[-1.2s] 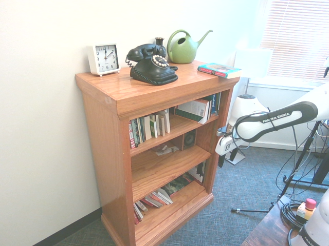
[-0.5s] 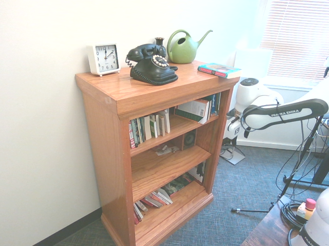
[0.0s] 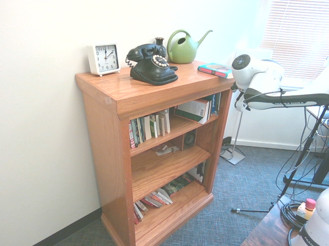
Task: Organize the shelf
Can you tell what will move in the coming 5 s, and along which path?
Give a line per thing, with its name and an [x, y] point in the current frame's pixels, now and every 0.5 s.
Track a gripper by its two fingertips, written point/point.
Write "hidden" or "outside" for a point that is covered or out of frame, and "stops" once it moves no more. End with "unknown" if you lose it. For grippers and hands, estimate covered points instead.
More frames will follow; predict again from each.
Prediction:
pink and teal book: [220, 71] [220, 71] [220, 71] hidden [220, 71] [220, 71] [220, 71] [220, 71] [222, 67] [225, 64] [231, 71]
gripper: [234, 101]/[248, 110] [232, 77]/[239, 94] [231, 71]/[233, 89] [228, 69]/[228, 87] [226, 66]/[225, 84] [226, 65]/[225, 83] [225, 66]/[224, 82] [224, 70]/[223, 76] [227, 68]/[225, 74] [230, 65]/[228, 71] [235, 74]/[233, 78]

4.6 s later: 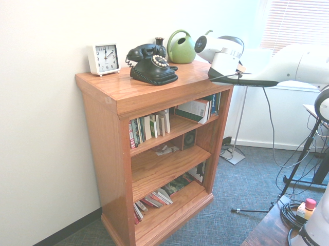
pink and teal book: [226, 63] [232, 72] [236, 83] [227, 100] [219, 116] [211, 120] [206, 126] [197, 126] [192, 122] [187, 119] [182, 118]
gripper: [230, 65]/[228, 70] [236, 76]/[234, 80] [240, 89]/[237, 91] [233, 107]/[230, 109] [226, 125]/[223, 128] [219, 130]/[216, 132] [214, 137]/[211, 140] [204, 135]/[200, 138] [200, 132]/[196, 134] [193, 129]/[190, 131] [187, 126]/[184, 129]

